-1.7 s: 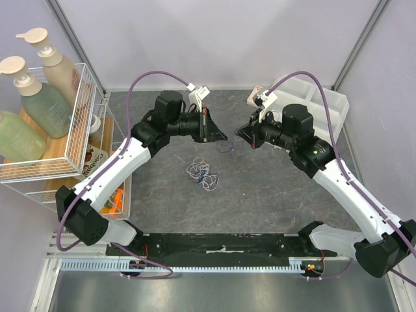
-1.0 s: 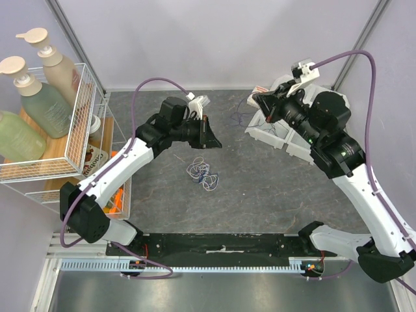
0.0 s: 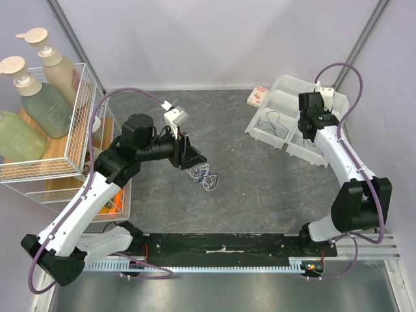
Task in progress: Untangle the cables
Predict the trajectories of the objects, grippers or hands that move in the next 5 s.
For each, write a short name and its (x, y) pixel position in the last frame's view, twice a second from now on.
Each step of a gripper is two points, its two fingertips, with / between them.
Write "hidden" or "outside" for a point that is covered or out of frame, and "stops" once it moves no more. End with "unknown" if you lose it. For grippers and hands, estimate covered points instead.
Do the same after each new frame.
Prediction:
purple cable: (308, 141) hidden (299, 141) (299, 141) (299, 141) (299, 141) (299, 141) hidden hidden hidden hidden
blue cable: (204, 177) (204, 177) (204, 177) (204, 177) (204, 177) (205, 174) (207, 166) (207, 156) (213, 160) (208, 140) (209, 128)
white cable: (203, 174) (203, 174) (203, 174) (203, 174) (203, 174) (205, 175) (210, 178) (205, 171) (219, 176) (211, 153) (209, 153)
white cable: (202, 173) (202, 173) (202, 173) (202, 173) (202, 173) (203, 174) (208, 178) (202, 171) (215, 178) (207, 155) (205, 155)
robot's left gripper: (200, 153)/(206, 159) (204, 160)/(209, 167) (201, 158)/(208, 164) (199, 157)/(206, 163) (203, 159)/(210, 165) (204, 159)/(210, 165) (192, 139)/(202, 146) (213, 136)/(216, 140) (218, 139)/(220, 144) (221, 124)/(221, 124) (218, 112)/(218, 112)
robot's right gripper: (323, 130)/(323, 130) (308, 129)/(320, 129) (217, 157)/(227, 153) (209, 177)/(216, 170) (213, 177)/(217, 172) (215, 176)/(215, 176) (216, 159)/(216, 159) (218, 142)/(218, 142) (218, 140)/(218, 140) (218, 139)/(226, 130) (218, 124)/(230, 117)

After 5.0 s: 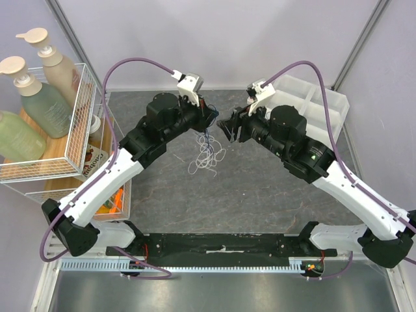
blue cable: (209, 127) (208, 133) (201, 132) (207, 120) (200, 121) (202, 107) (194, 91) (210, 99) (217, 114) (230, 110) (265, 104)
white cable: (209, 153) (208, 142) (198, 153) (214, 168) (212, 169) (211, 168) (214, 171) stops
white cable: (205, 155) (205, 144) (196, 155) (211, 169) stops
robot's left gripper: (218, 112)/(218, 112) (213, 112)/(213, 112) (211, 111)/(211, 111) (197, 110)/(197, 110) (199, 101)/(199, 101) (207, 86)/(207, 86) (201, 55)/(201, 55) (221, 83)/(221, 83) (230, 101)/(230, 101) (226, 105)/(232, 102) (181, 120)/(200, 121)
robot's right gripper: (218, 121)/(230, 115) (207, 108)/(219, 104) (217, 108)/(229, 105) (262, 122)/(266, 122) (230, 141)/(247, 129) (202, 144)/(210, 135) (221, 152)/(232, 145) (226, 129)/(241, 112) (214, 116)/(224, 109) (221, 115)/(221, 115) (265, 109)/(265, 109)

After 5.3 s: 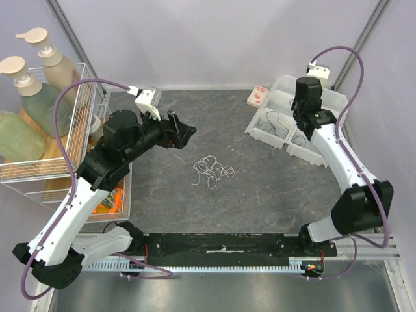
blue cable: (294, 104) (325, 116) (320, 116) stops
robot's left gripper: (177, 123)/(195, 128) (173, 126)/(191, 139) (176, 127)/(194, 143) (189, 132)/(205, 146) (191, 135)/(207, 148) (181, 136)/(198, 150) (180, 136)/(197, 151) (183, 137)/(200, 151) (188, 135)/(205, 149) stops
robot's right gripper: (305, 101)/(305, 101) (322, 111)/(322, 111) (307, 114)/(322, 111) (236, 144)/(248, 141) (313, 104)/(326, 110) (325, 115)/(335, 119) (320, 118)/(328, 119) (320, 119)/(328, 120) (324, 118)/(331, 119) (325, 115)/(333, 115) (326, 117)/(326, 117)

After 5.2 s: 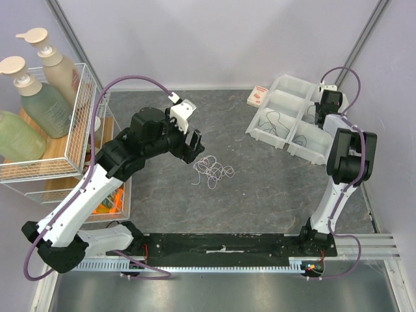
white cable: (214, 172) (214, 172) (214, 172) (214, 172) (214, 172) (215, 171) (218, 163) (224, 131) (232, 135) (222, 133) (243, 107)
white cable: (210, 172) (210, 172) (210, 172) (210, 172) (210, 172) (210, 172) (210, 170) (215, 159) (233, 175) (222, 172) (230, 151)
robot's left gripper: (187, 134)/(204, 147) (183, 133)/(200, 148) (184, 133)/(200, 148) (194, 137)/(209, 151) (204, 148)/(215, 153) (209, 159)/(220, 162) (208, 153)/(218, 158) (210, 109)/(221, 120) (219, 89)/(230, 104) (245, 97)/(248, 105) (236, 127)/(237, 128)
robot's right gripper: (325, 121)/(325, 121) (334, 121)/(334, 121) (315, 116)/(334, 115) (263, 103)/(280, 105) (231, 163)/(242, 161) (229, 174)/(236, 173) (230, 155)/(230, 155) (231, 96)/(231, 96) (230, 82)/(230, 82) (229, 87)/(229, 87) (264, 44)/(264, 44)

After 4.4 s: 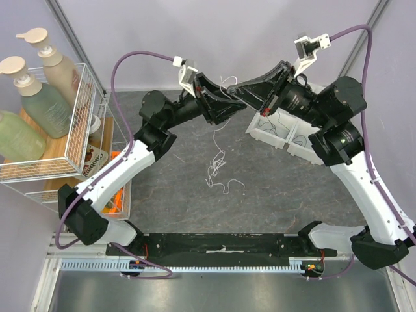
white cable: (220, 136) (240, 109) (265, 101) (284, 118) (287, 144) (268, 138) (263, 128) (270, 102) (273, 92) (267, 106) (266, 108)
white cable: (220, 175) (231, 150) (221, 167) (227, 191) (267, 210) (261, 205) (257, 201) (252, 176) (239, 158) (247, 178) (240, 180)
robot's left gripper: (243, 95)/(246, 104) (237, 123)/(239, 124) (221, 146)/(222, 147) (204, 163)/(204, 163) (220, 131)/(229, 139) (262, 88)/(265, 108) (279, 110)/(280, 115) (243, 141)/(243, 141) (222, 153)/(222, 153) (238, 126)/(244, 140) (263, 131)/(263, 143)
robot's right gripper: (228, 88)/(228, 88) (256, 48)/(256, 48) (310, 6)/(310, 6) outside (319, 9)/(319, 9) (280, 24)/(280, 24) (280, 19)/(280, 19) outside outside outside outside

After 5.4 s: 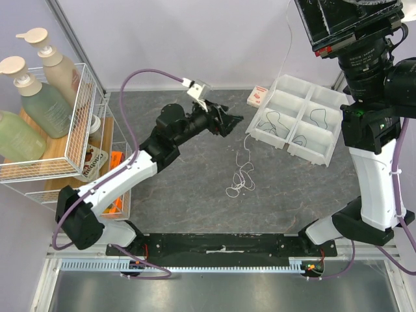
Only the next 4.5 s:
white cable: (264, 109) (256, 109) (258, 109) (273, 92) (267, 106) (276, 122) (295, 154) (282, 146) (284, 164) (271, 170)
robot's left gripper: (229, 108)/(242, 116) (236, 102)/(243, 121) (260, 108)/(263, 121) (259, 148)/(260, 149) (241, 150)/(241, 150) (221, 170)/(221, 170) (212, 145)/(213, 146) (212, 133)/(217, 136) (216, 124)/(223, 129) (218, 123)/(225, 128)
robot's right gripper: outside outside outside outside outside outside (305, 38)/(305, 38) (314, 95)/(314, 95) (296, 121)/(296, 121) (280, 156)/(280, 156)

